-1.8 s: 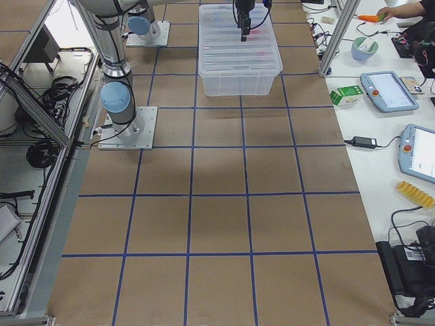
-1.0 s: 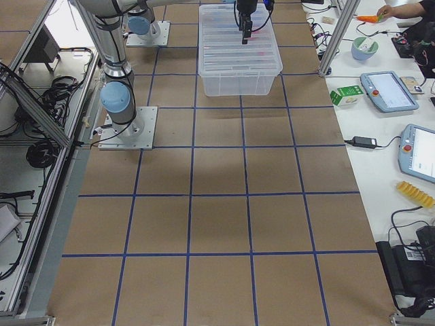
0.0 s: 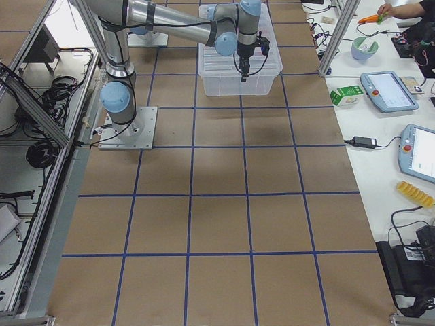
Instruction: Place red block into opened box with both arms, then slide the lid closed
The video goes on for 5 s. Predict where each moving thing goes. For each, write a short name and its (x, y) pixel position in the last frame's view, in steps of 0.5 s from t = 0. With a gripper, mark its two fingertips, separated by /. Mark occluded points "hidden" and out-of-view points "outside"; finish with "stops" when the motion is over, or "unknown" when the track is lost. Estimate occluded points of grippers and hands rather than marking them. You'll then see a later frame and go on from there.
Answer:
clear ribbed plastic lid: (239, 39) (240, 46) (240, 53) (240, 59) (239, 64) stops
robot's left gripper: outside outside outside outside outside outside outside outside outside (234, 2)/(233, 7) (232, 9)/(230, 14)
robot's right gripper: (241, 68)/(243, 81) (242, 82)/(244, 92) (241, 97)/(244, 108) (239, 107)/(241, 118) (238, 109)/(241, 119) (239, 101)/(241, 111) (242, 72)/(244, 84) (239, 43)/(238, 55) (238, 38)/(236, 51) (240, 37)/(239, 50) (242, 38)/(240, 51)

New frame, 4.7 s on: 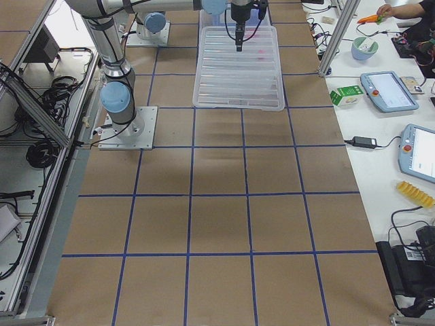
clear ribbed plastic lid: (239, 67) (239, 67) (239, 67) (239, 67) (239, 67) (239, 67) (239, 67) (239, 67) (239, 67) (239, 61) (240, 54)
robot's left gripper: (234, 5)/(233, 10) (231, 10)/(229, 15) (230, 12)/(229, 15) outside outside (235, 11)/(235, 14) (231, 27)/(231, 30) (232, 30)/(232, 34) (239, 5)/(240, 12) outside outside
robot's right gripper: (241, 37)/(239, 50) (242, 38)/(240, 51) (242, 38)/(241, 51) (243, 38)/(241, 51) (242, 38)/(241, 51) (244, 41)/(242, 54) (246, 47)/(245, 61) (248, 83)/(250, 99) (239, 110)/(240, 128) (237, 112)/(238, 129) (240, 101)/(243, 117)

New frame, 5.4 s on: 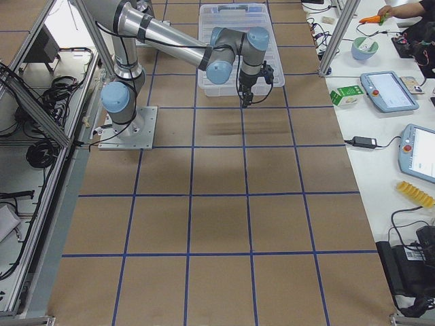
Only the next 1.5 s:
clear ribbed plastic lid: (240, 49) (240, 43) (240, 41) (240, 39)
robot's right gripper: (241, 92)/(244, 107) (241, 83)/(244, 98) (243, 77)/(246, 91) (251, 55)/(254, 69)

